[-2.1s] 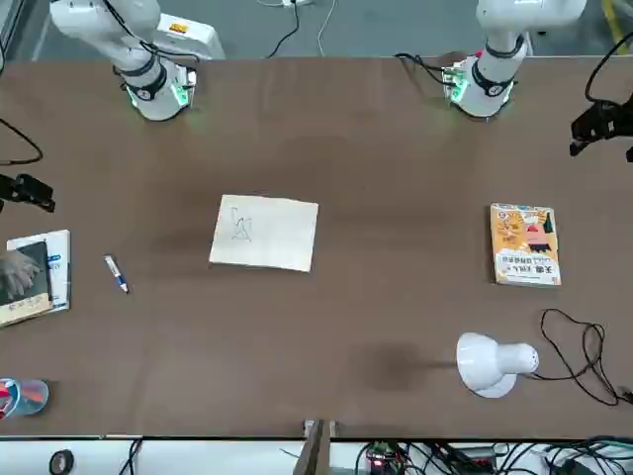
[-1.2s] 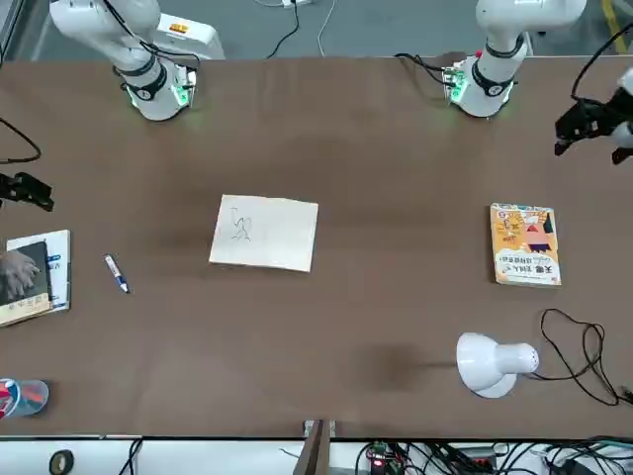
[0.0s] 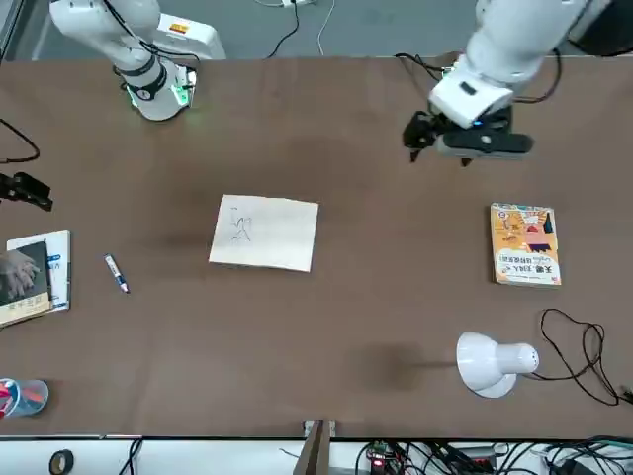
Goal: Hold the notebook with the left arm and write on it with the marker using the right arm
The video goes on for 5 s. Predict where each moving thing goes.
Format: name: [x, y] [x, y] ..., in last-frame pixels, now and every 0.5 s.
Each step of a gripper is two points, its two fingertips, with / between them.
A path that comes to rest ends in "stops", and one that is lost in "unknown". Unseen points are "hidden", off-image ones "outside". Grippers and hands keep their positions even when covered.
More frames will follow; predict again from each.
left gripper: [50, 210]/[0, 211] [50, 210]/[0, 211] [50, 210]/[0, 211] [51, 210]/[0, 211] [51, 210]/[0, 211] [51, 210]/[0, 211] [50, 210]/[0, 211] [47, 214]/[0, 214] [37, 214]/[0, 214] [27, 214]/[0, 213] [31, 213]/[0, 212]
right gripper: [412, 161]/[465, 166] [378, 168]/[426, 172] [345, 177]/[391, 178] [323, 187]/[366, 185] [313, 196]/[351, 194] [306, 204]/[340, 202] [300, 213]/[328, 211] [302, 219]/[326, 217] [301, 223]/[320, 221] [301, 227]/[315, 225] [302, 229]/[315, 227]

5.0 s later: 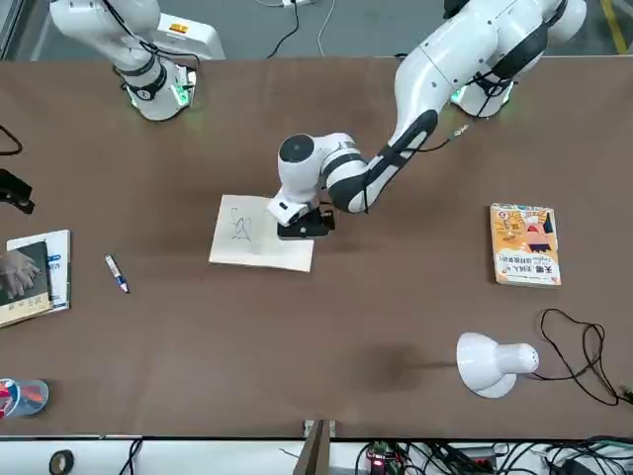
left gripper: [31, 213]/[0, 212] [36, 214]/[0, 213] [43, 219]/[0, 218] [45, 220]/[0, 219] [47, 221]/[0, 220] [44, 222]/[0, 221] [41, 220]/[0, 219] [39, 218]/[0, 217] [40, 218]/[0, 217] [49, 218]/[3, 218] [58, 219]/[7, 219]
right gripper: [302, 229]/[315, 227] [305, 237]/[315, 236] [305, 237]/[313, 237] [305, 241]/[313, 240] [306, 245]/[313, 244] stops

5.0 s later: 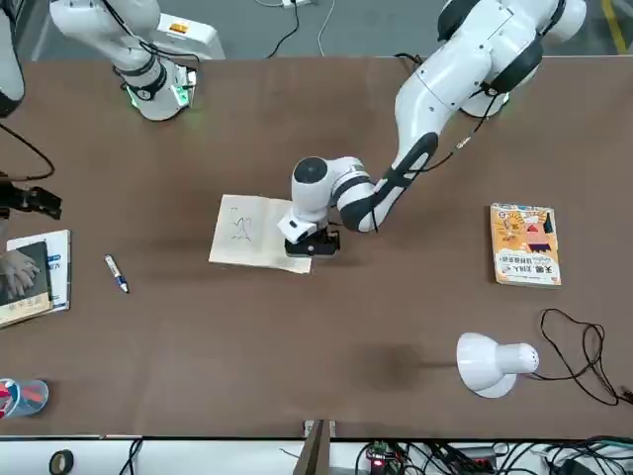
left gripper: [58, 219]/[7, 219] [79, 229]/[33, 232] [98, 240]/[61, 249] [104, 249]/[74, 263] [114, 250]/[87, 268] [125, 249]/[100, 269] [125, 254]/[102, 271] [126, 258]/[104, 272] [127, 262]/[106, 274] [122, 266]/[111, 272] [118, 269]/[108, 272]

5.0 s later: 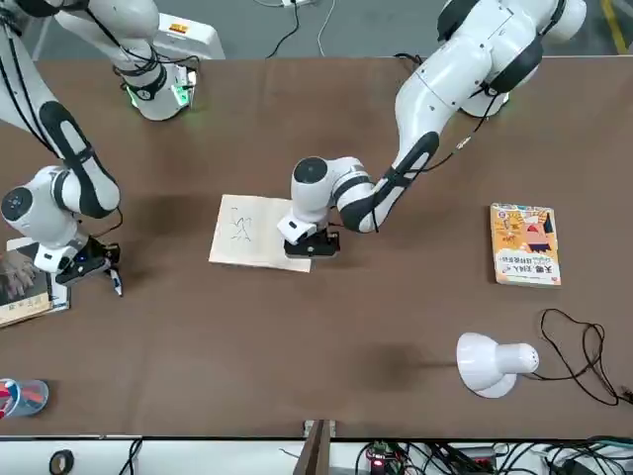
blue and white marker: [114, 275] [127, 273] [144, 269] [174, 256] [193, 246] [203, 237] [212, 227] [220, 218] [225, 211] [228, 204] [229, 197]
left gripper: [118, 269]/[108, 272] [131, 266]/[123, 268] [149, 261]/[142, 263] [179, 248]/[174, 251] [199, 240]/[193, 242] [209, 232]/[203, 234] [216, 224]/[212, 226] [224, 215]/[220, 218] [229, 209]/[225, 212] [232, 203]/[228, 205] [234, 197]/[230, 199]

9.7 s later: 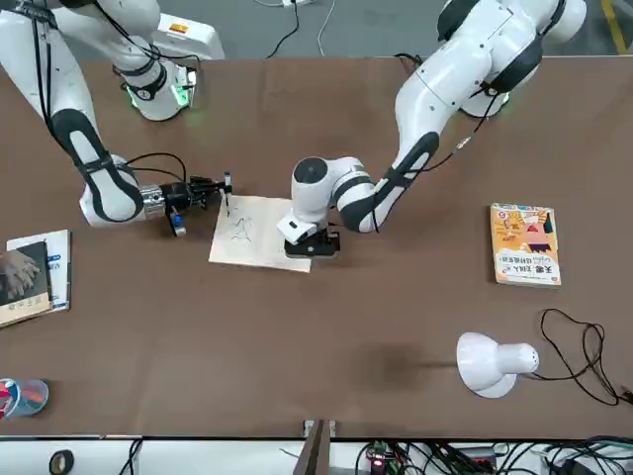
blue and white marker: [226, 188] [230, 187] [232, 186] [234, 188] [235, 189] [235, 192] [233, 195] [229, 198] [226, 202] stops
left gripper: [231, 188]/[228, 190] [235, 187]/[231, 189] [237, 185]/[233, 188] [239, 186]/[234, 189] [240, 188]/[235, 190] [239, 191]/[235, 193] [238, 194]/[233, 196] [234, 197]/[230, 199] [231, 201]/[227, 203] stops

